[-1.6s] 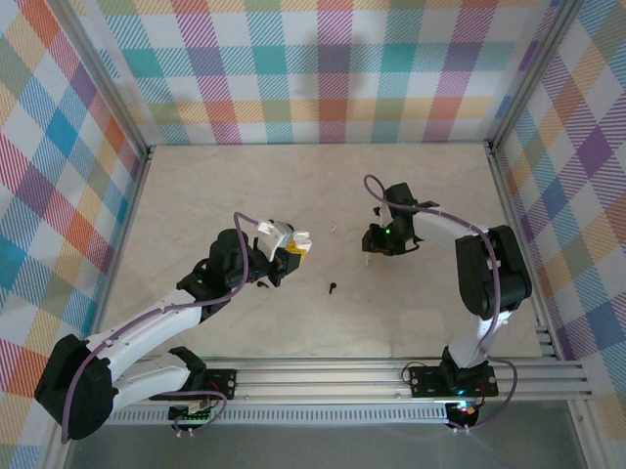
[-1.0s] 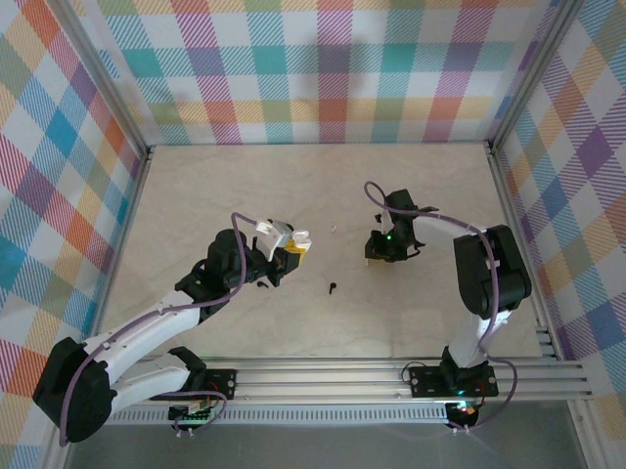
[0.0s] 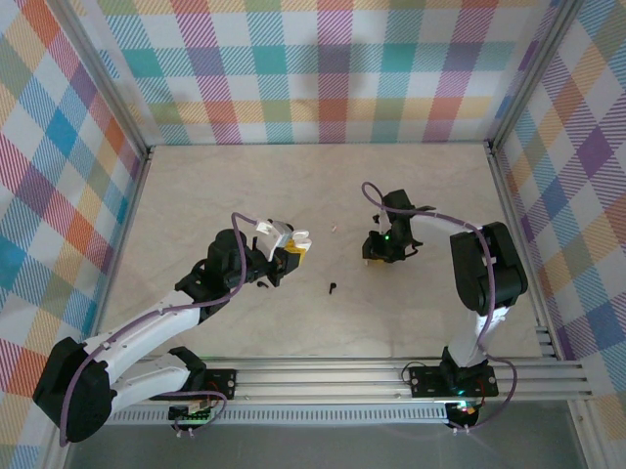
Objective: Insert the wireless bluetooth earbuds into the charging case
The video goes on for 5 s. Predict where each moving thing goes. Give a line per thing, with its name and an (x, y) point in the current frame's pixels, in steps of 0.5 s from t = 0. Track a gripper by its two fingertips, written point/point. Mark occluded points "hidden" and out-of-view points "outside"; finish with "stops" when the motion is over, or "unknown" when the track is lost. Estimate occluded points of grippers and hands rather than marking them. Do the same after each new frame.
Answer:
white charging case: (302, 240) (302, 240) (302, 240) (302, 240) (304, 240) (311, 236) (319, 230) (322, 225) (320, 219) (318, 214) (316, 214)
white earbud: (367, 260) (367, 260) (367, 260) (367, 260) (366, 259) hidden (346, 214) (331, 207) (326, 208) (323, 208) (321, 211)
robot's left gripper: (300, 248)/(303, 250) (300, 248)/(303, 250) (300, 248)/(303, 250) (300, 248)/(303, 250) (301, 246)/(303, 249) (310, 242)/(312, 245) (319, 239)/(321, 243) (322, 232)/(323, 236) (319, 225)/(321, 228) stops
robot's right gripper: (365, 257)/(372, 258) (366, 252)/(373, 253) (365, 254)/(371, 255) (364, 257)/(369, 257) (367, 253)/(368, 253) (362, 222)/(363, 222) (347, 207)/(348, 207) (334, 204)/(334, 204) (329, 206)/(329, 206) (326, 205)/(327, 205) (325, 211)/(325, 210)

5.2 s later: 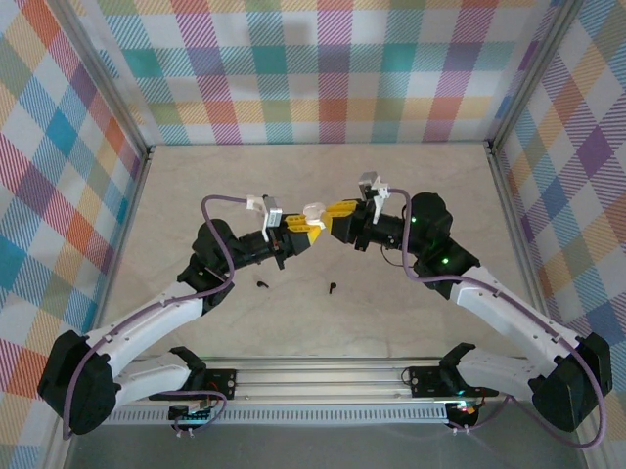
white charging case: (315, 214) (311, 214) (307, 232) (307, 249) (311, 254) (313, 254) (313, 253) (314, 255) (319, 257) stops
white earbud: (320, 212) (317, 214) (313, 232) (313, 249) (316, 255) (318, 255) (318, 254) (319, 256) (324, 258) stops
white earbud: hidden hidden (334, 229) (334, 229) (334, 229) (334, 229) (334, 229) hidden (368, 256) stops
robot's left gripper: (317, 223)/(318, 227) (312, 222)/(314, 226) (308, 239)/(310, 242) (305, 259)/(307, 262) (309, 261)/(311, 264) (310, 261)/(312, 264) (311, 260)/(313, 263) (311, 261)/(313, 264) (316, 263)/(317, 266) stops
robot's right gripper: (323, 216)/(327, 211) (326, 214)/(334, 205) (318, 192)/(330, 190) (332, 210)/(339, 210) (334, 220)/(343, 221) (331, 222)/(338, 222) (331, 224)/(336, 225) (343, 230)/(345, 230) (367, 251)/(369, 251) (359, 251)/(368, 251) (365, 247)/(372, 249)

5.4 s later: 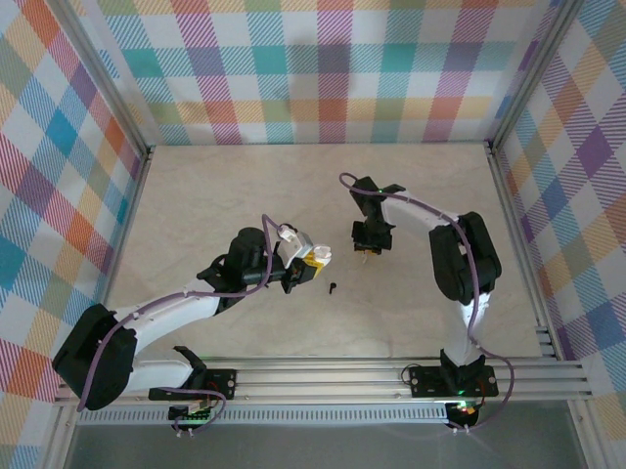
white charging case: (322, 255) (321, 256) (321, 256) (322, 253) (326, 236) (330, 225) (335, 219) (338, 214) stops
white earbud: (327, 257) (326, 258) (326, 258) (327, 255) (331, 238) hidden hidden hidden hidden hidden hidden
robot's left gripper: (319, 262)/(321, 265) (319, 262)/(321, 265) (319, 263)/(320, 266) (319, 262)/(321, 265) (323, 247)/(325, 250) (336, 225)/(339, 228) (340, 220)/(343, 223) stops
robot's right gripper: (362, 250)/(369, 251) (361, 251)/(366, 252) (361, 254)/(365, 255) (364, 249)/(364, 250) (364, 222)/(364, 222) (343, 208)/(343, 207) (343, 205)/(343, 205) (343, 204)/(343, 204) (343, 206)/(343, 206) stops

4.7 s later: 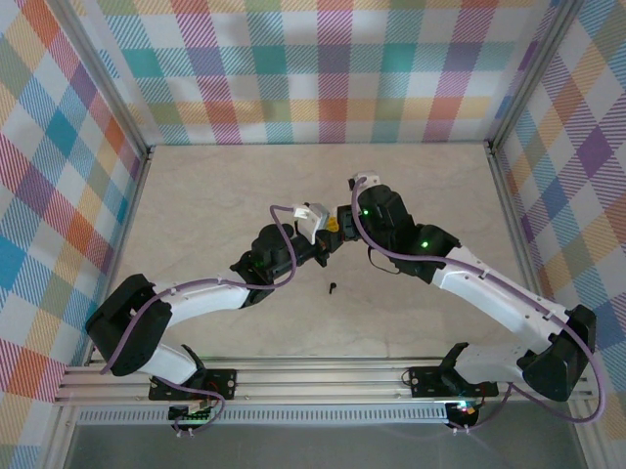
white charging case: (337, 215) (339, 213) (337, 210) (335, 207) (335, 209) (335, 210) (335, 210) (334, 210) (334, 204) (332, 206) (323, 213)
white earbud: hidden hidden hidden hidden hidden hidden hidden hidden (338, 205) (337, 207) (328, 214)
robot's left gripper: (343, 223)/(346, 226) (344, 223)/(346, 225) (340, 218)/(343, 221) (339, 216)/(342, 219) (338, 218)/(341, 221) (339, 219)/(342, 222) (338, 220)/(341, 223) (337, 220)/(340, 223) (336, 212)/(339, 215) (334, 212)/(337, 215) (309, 226)/(312, 228)
robot's right gripper: (343, 208)/(343, 208) (346, 209)/(346, 209) (341, 206)/(341, 206) (336, 205)/(336, 205) (334, 209)/(334, 209) (336, 211)/(336, 211) (333, 211)/(333, 211) (333, 212)/(333, 212) (338, 210)/(338, 210) (358, 201)/(359, 201) (381, 255)/(382, 255)

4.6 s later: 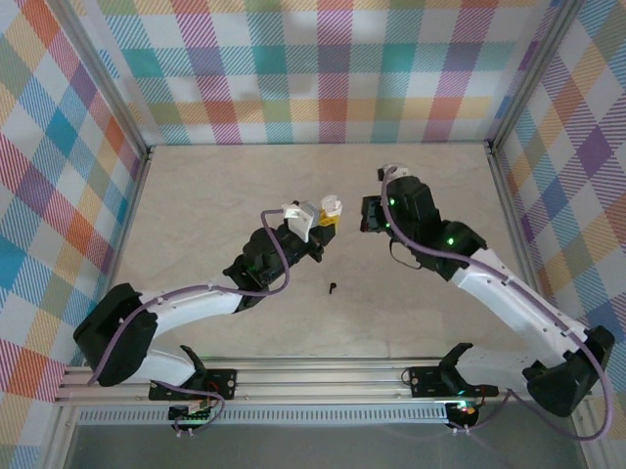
white charging case: (332, 206) (321, 215) (311, 223) stops
white earbud: (336, 207) (327, 216) (317, 224) stops
robot's left gripper: (331, 213)/(334, 215) (309, 227)/(312, 229) stops
robot's right gripper: (367, 200)/(368, 200) (380, 260)/(381, 260) (367, 259)/(379, 262) (377, 244)/(383, 247) (375, 255)/(380, 257) (377, 258)/(380, 259) (375, 258)/(379, 260) (372, 259)/(378, 262) (367, 263)/(371, 264) (366, 252)/(373, 253) (362, 257)/(369, 257)

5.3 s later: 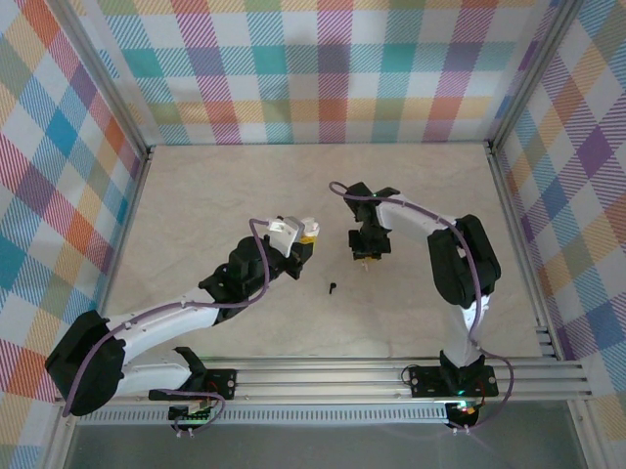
white charging case: (309, 228) (308, 228) (310, 228) (319, 212) (330, 187) (327, 181) (325, 174) (325, 175) stops
white earbud: (315, 229) (314, 229) (316, 229) (324, 214) (335, 192) hidden hidden hidden hidden hidden hidden
white earbud: (365, 267) (365, 267) (367, 265) hidden (338, 186) hidden hidden hidden hidden hidden hidden
robot's left gripper: (308, 235)/(311, 237) (308, 235)/(311, 237) (307, 238)/(310, 240) (319, 219)/(322, 222) (331, 192)/(334, 194) (328, 183)/(332, 186) (326, 185)/(330, 187) stops
robot's right gripper: (361, 259)/(367, 259) (361, 264)/(365, 263) (365, 255)/(365, 255) (356, 203)/(356, 203) (341, 184)/(342, 184) (332, 175)/(333, 175) (331, 165)/(331, 165) (333, 172)/(333, 172) (333, 172)/(333, 172) (332, 175)/(332, 175) (329, 179)/(329, 179)

